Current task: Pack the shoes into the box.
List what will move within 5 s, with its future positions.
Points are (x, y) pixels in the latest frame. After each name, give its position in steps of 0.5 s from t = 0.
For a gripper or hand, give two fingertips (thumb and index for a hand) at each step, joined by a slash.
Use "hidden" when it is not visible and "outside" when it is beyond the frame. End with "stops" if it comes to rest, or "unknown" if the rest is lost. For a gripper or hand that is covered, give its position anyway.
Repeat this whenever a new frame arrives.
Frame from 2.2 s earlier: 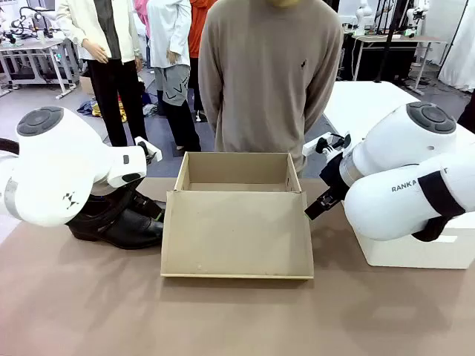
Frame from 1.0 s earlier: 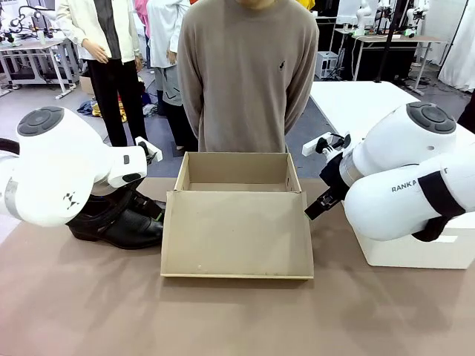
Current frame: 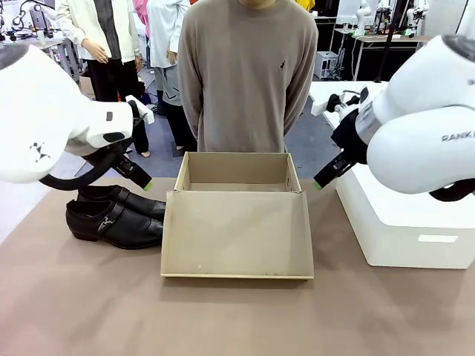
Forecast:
white tissue paper: (407, 185) (407, 185) (407, 185) (407, 185) (407, 185) (407, 185) (409, 184) (416, 179) (386, 118) (323, 97) (285, 140)
hand on the left: outside outside outside outside outside outside outside outside (298, 126)/(304, 137) (288, 139)/(293, 147) (237, 121)/(238, 126)
hand on the right: outside outside outside outside outside outside (401, 145)/(411, 153) (412, 142)/(421, 147) (397, 79)/(413, 73) outside (274, 100)/(272, 107)
robot's left gripper: (148, 186)/(124, 169) (145, 173)/(123, 154) (140, 157)/(129, 136) (134, 145)/(130, 124) (129, 137)/(124, 118) (129, 138)/(124, 118) (129, 138)/(124, 118) (124, 138)/(120, 117) (103, 141)/(112, 117) (97, 141)/(109, 120) (99, 149)/(110, 130)
robot's right gripper: (342, 168)/(316, 186) (346, 153)/(321, 171) (354, 129)/(335, 148) (358, 122)/(346, 140) (358, 125)/(351, 142) stops

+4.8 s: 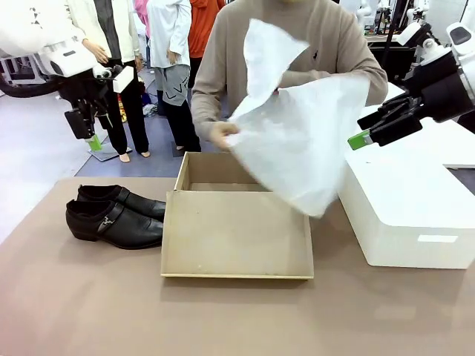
white tissue paper: (295, 126) (269, 160) (242, 194) (239, 197) (241, 207) (237, 212) stops
hand on the left: (239, 131)/(236, 139) (234, 106)/(241, 107) (229, 82)/(246, 74) (237, 125)/(242, 131) (256, 144)/(255, 155) (271, 196)/(257, 218) (285, 229)/(273, 260) (269, 214)/(255, 245) (245, 213)/(232, 244) (233, 200)/(223, 226) (214, 166)/(212, 179)
hand on the right: (275, 90)/(271, 96) (274, 115)/(273, 123) (273, 140)/(275, 150) (282, 147)/(280, 155) (266, 146)/(266, 156) (268, 150)/(266, 163) (268, 153)/(266, 165) (239, 165)/(243, 183) (236, 175)/(243, 191) (243, 171)/(249, 186) (260, 160)/(259, 174)
robot's left gripper: (98, 147)/(110, 128) (100, 149)/(112, 130) (100, 155)/(112, 136) (101, 162)/(111, 145) (101, 169)/(109, 153) (101, 174)/(109, 158) (102, 173)/(109, 157) (102, 178)/(109, 161) (101, 187)/(109, 170) (100, 190)/(108, 175) (102, 193)/(109, 177)

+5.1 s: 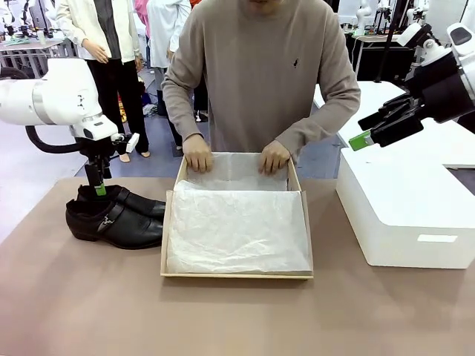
black leather shoe: (128, 205) (128, 205) (128, 205) (128, 205) (128, 205) (126, 203) (114, 186) (112, 168) (120, 152) (143, 146) (166, 143)
hand on the left: (210, 159)/(210, 170) (215, 157)/(215, 170) (227, 124)/(218, 133) (209, 136)/(206, 145) (213, 149)/(209, 158) outside outside outside outside outside outside
hand on the right: (263, 158)/(260, 172) (263, 156)/(260, 168) (263, 150)/(272, 154) (301, 164)/(309, 170) (303, 173)/(307, 180) outside outside outside outside outside outside
robot's left gripper: (102, 194)/(110, 178) (104, 200)/(111, 185) (104, 203)/(111, 189) (107, 203)/(111, 195) (108, 200)/(109, 199) (108, 199)/(108, 198) (94, 182)/(94, 181) (88, 166)/(88, 165) (92, 147)/(92, 147) (128, 138)/(128, 138) (146, 139)/(147, 138)

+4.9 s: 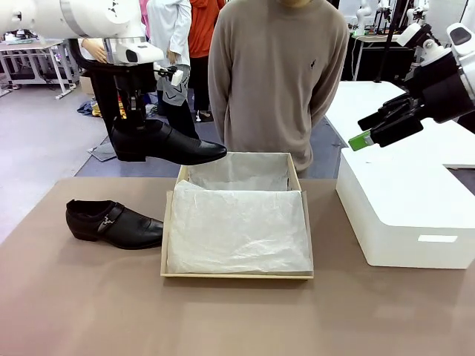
black leather shoe: (165, 143) (167, 144) (176, 142) (209, 143) (230, 152) (230, 155) (233, 165) (232, 173) (232, 174) (231, 190) (231, 190)
robot's left gripper: (145, 138)/(145, 138) (146, 139)/(146, 139) (154, 139)/(154, 138) (188, 138)/(188, 138) (208, 146)/(208, 146) (209, 149)/(209, 149) (212, 159)/(212, 159) (212, 168)/(212, 167) (212, 169)/(212, 168) (211, 170)/(211, 164) (203, 154)/(202, 144)

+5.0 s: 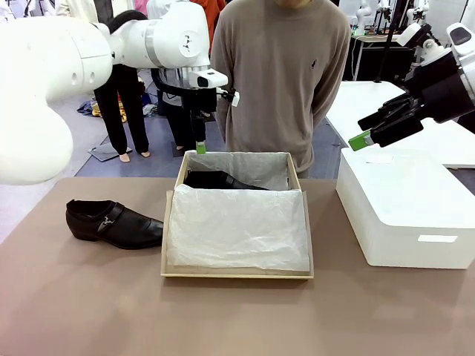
black leather shoe: (231, 190) (231, 190) (231, 190) (231, 190) (231, 190) (231, 188) (232, 179) (234, 174) (237, 179) stops
hand on the left: outside outside outside outside (229, 135)/(220, 142) (212, 159)/(206, 167) (216, 166)/(210, 171) (219, 154)/(218, 171) (213, 165)/(217, 186) (203, 154)/(198, 174) (195, 144)/(182, 161)
hand on the right: outside outside outside outside (292, 151)/(294, 163) (260, 138)/(263, 149) (251, 170)/(250, 187) (256, 167)/(248, 180) (252, 169)/(245, 185) (263, 154)/(256, 164) (276, 134)/(269, 142)
robot's left gripper: (203, 154)/(202, 144) (208, 160)/(207, 150) (208, 160)/(207, 149) (191, 152)/(193, 140) (147, 163)/(156, 147) (118, 171)/(132, 154) (122, 170)/(136, 153) (122, 170)/(136, 153) (106, 174)/(120, 157) (88, 189)/(101, 172) (91, 200)/(101, 183)

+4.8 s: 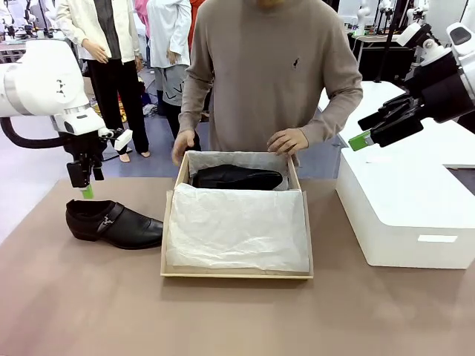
black leather shoe: (118, 225) (118, 225) (118, 225) (118, 225) (118, 225) (118, 225) (118, 225) (115, 227) (111, 229) (116, 225) (112, 209)
hand on the left: (192, 144)/(179, 163) (200, 144)/(186, 157) (210, 150)/(197, 159) (228, 172)/(217, 184) (227, 178)/(214, 191) (224, 155)/(214, 168) (225, 110)/(223, 124) (230, 115)/(228, 126) (233, 150)/(226, 156) outside outside
hand on the right: (273, 139)/(267, 145) (279, 127)/(273, 137) (284, 127)/(278, 140) (274, 168)/(277, 179) (245, 169)/(250, 189) (263, 152)/(269, 170) (294, 121)/(297, 135) (309, 138)/(312, 148) (312, 177)/(315, 185) outside outside
robot's left gripper: (89, 196)/(101, 179) (91, 201)/(100, 185) (92, 201)/(101, 185) (94, 206)/(104, 191) (94, 208)/(104, 192) (93, 213)/(104, 197) (93, 220)/(104, 204) (98, 221)/(106, 210) (99, 217)/(102, 214) (99, 216)/(100, 215) (92, 206)/(93, 206)

